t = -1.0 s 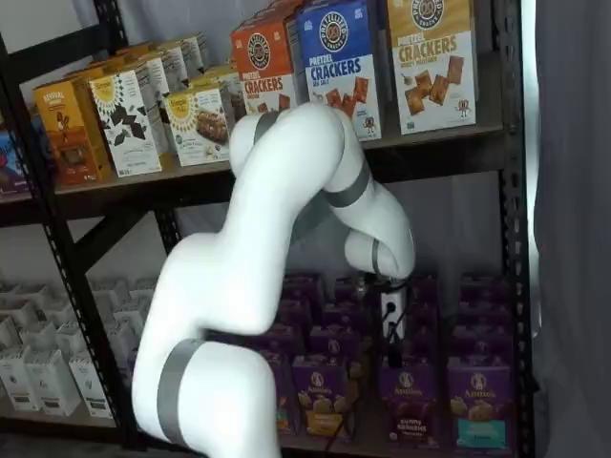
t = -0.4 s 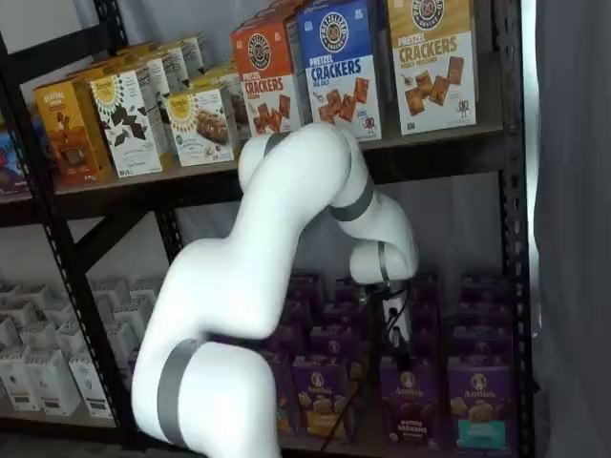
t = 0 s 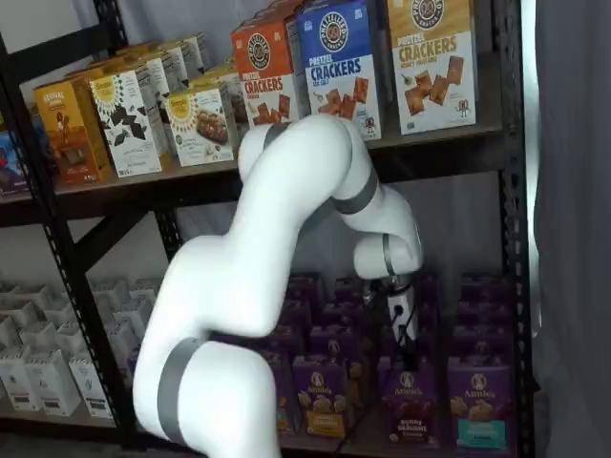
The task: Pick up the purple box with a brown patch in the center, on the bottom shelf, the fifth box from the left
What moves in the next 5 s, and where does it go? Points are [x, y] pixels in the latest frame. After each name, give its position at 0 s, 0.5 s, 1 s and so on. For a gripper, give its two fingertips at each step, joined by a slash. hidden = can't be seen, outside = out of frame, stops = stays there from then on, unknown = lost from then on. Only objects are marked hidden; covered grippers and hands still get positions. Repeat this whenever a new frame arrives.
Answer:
purple Annie's Bunny Grahams box with brown patch: [410, 402] [410, 402] [410, 402] [410, 402] [410, 402] [410, 402] [410, 402] [410, 402] [403, 403] [396, 404] [384, 405]
gripper: [410, 364]/[412, 335] [411, 361]/[413, 332] [409, 369]/[412, 341] [405, 380]/[408, 353] [409, 388]/[412, 359] [410, 386]/[411, 363] [411, 379]/[412, 364] [412, 381]/[413, 369] [411, 382]/[412, 372] [402, 383]/[403, 372] [390, 382]/[391, 371]

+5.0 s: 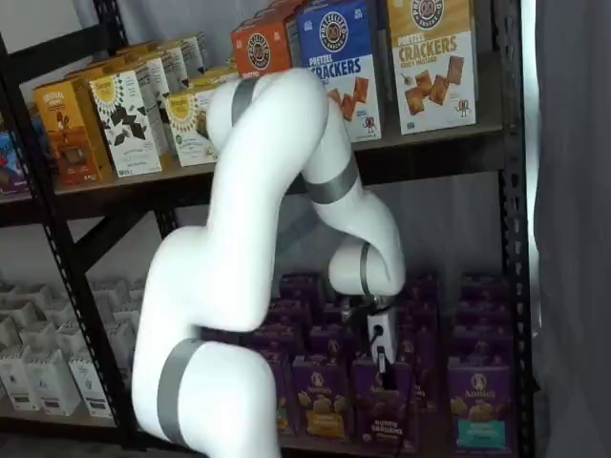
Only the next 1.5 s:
purple Annie's Bunny Grahams box with brown patch: [384, 405] [367, 403] [349, 396] [331, 387]
gripper: [390, 382]/[391, 371] [371, 382]/[373, 371] [352, 376]/[355, 365] [333, 369]/[336, 357]

